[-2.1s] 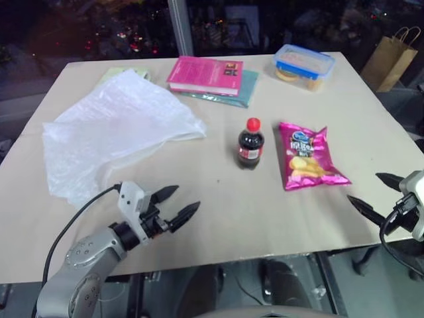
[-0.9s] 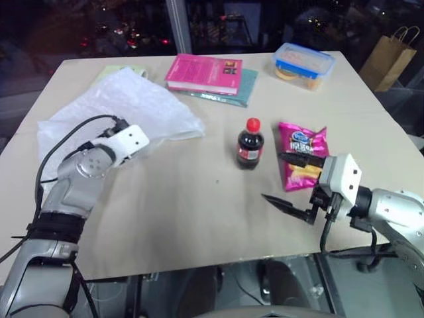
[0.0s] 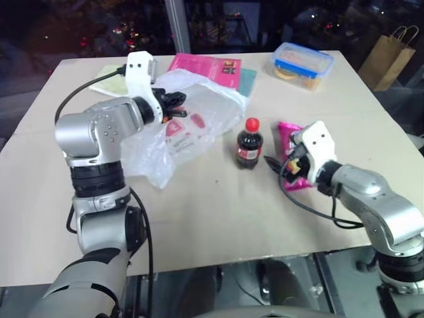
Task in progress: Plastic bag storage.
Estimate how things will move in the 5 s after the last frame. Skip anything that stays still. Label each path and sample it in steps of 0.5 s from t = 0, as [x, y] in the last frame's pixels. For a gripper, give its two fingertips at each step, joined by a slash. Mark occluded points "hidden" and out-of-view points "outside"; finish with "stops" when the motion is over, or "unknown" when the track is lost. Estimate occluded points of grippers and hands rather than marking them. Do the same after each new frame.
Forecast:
white plastic bag: [174, 125] [190, 121] [202, 125] [216, 128] [225, 129] [227, 127] [222, 124] [218, 118] [227, 116] [246, 126] [243, 127]
cola bottle with red cap: [250, 145] [250, 141] [234, 133] [227, 131] [237, 131] [235, 127] [227, 124] [222, 123] [224, 120] [227, 127] [229, 129]
pink bag of chips: [309, 157] [309, 157] [308, 156] [306, 155] [304, 155] [301, 153] [302, 153] stops
left gripper: [183, 95]/[186, 97] [199, 95]/[202, 98] [215, 90]/[218, 93] [236, 94]/[239, 97] [253, 105]/[256, 109] [252, 102]/[255, 106] [233, 94]/[236, 97] [211, 77]/[214, 80] [207, 67]/[211, 71] [237, 83]/[241, 87] [232, 76]/[235, 79]
right gripper: [263, 156]/[290, 136] [237, 152]/[258, 136] [223, 143]/[240, 127] [217, 138]/[234, 121] [229, 135]/[246, 118] [227, 130]/[244, 114] [215, 128]/[232, 110] [222, 135]/[242, 115] [252, 147]/[275, 126] [234, 141]/[253, 119] [239, 129]/[262, 101]

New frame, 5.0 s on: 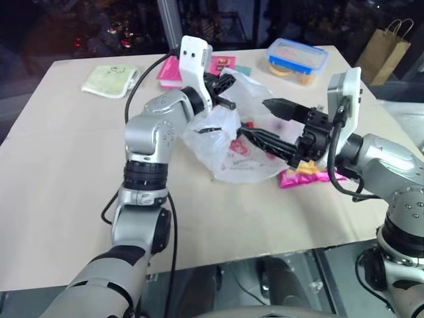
white plastic bag: [243, 127] [244, 123] [237, 123] [231, 122] [232, 124] [235, 118] [234, 117] [234, 122] [243, 128] [248, 125] [244, 129]
cola bottle with red cap: [229, 129] [234, 128] stops
pink bag of chips: [305, 154] [310, 156] [311, 156] [310, 155] [311, 153] [305, 158] [298, 154] [274, 138] [245, 135] [242, 122] [248, 134]
left gripper: [232, 76]/[235, 79] [215, 76]/[218, 80] [210, 72]/[213, 75] [204, 69]/[208, 73] [202, 71]/[206, 74] [220, 73]/[223, 76] [220, 72]/[223, 75] [215, 74]/[218, 78] [231, 76]/[235, 80] [239, 79]/[242, 82] [235, 84]/[239, 87]
right gripper: [239, 129]/[262, 101] [319, 166]/[351, 142] [320, 185]/[347, 167] [320, 184]/[337, 168] [317, 176]/[324, 171] [318, 173]/[323, 166] [312, 163]/[317, 154] [288, 143]/[294, 135] [254, 138]/[258, 133] [229, 127]/[237, 116] [250, 126]/[268, 101]

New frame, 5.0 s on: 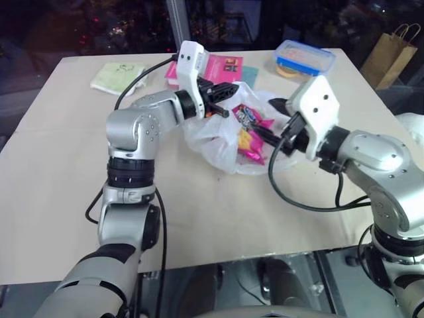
white plastic bag: [244, 129] [246, 131] [246, 133] [249, 132] [249, 131] [250, 129] [249, 125] [250, 121] [251, 116] stops
left gripper: [235, 84]/[239, 87] [231, 79]/[237, 82] [220, 118]/[228, 125] [226, 154]/[236, 165] [224, 146]/[239, 164] [222, 139]/[241, 161] [221, 138]/[240, 154] [219, 137]/[236, 150] [214, 135]/[228, 146] [208, 138]/[222, 151] [209, 154]/[226, 183]
right gripper: [250, 126]/[268, 101] [295, 150]/[316, 136] [300, 146]/[312, 137] [307, 139]/[310, 137] [306, 140]/[309, 137] [305, 139]/[308, 136] [303, 135]/[306, 133] [302, 114]/[306, 112] [305, 89]/[308, 87] [306, 71]/[310, 69] [301, 78]/[305, 76]

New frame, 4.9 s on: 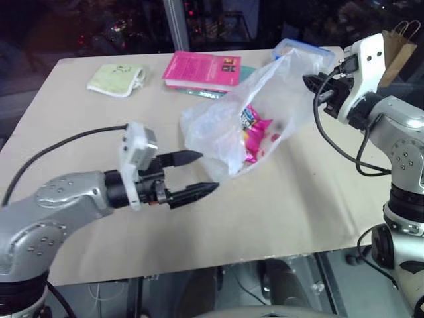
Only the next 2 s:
white plastic bag: [250, 114] [250, 113] [249, 111] [250, 111] [240, 91]
cola bottle with red cap: [233, 125] [233, 125] [232, 125] [232, 125] [224, 121]
pink bag of chips: [248, 132] [246, 130] [244, 130] [245, 130] [229, 113]
left gripper: [203, 155]/[220, 185] [232, 152]/[250, 176] [187, 144]/[204, 157] [227, 150]/[232, 152] [152, 19]/[160, 20]
right gripper: [302, 77]/[305, 76] [299, 78]/[302, 76] [295, 77]/[299, 75] [291, 76]/[295, 74] [307, 15]/[311, 12]

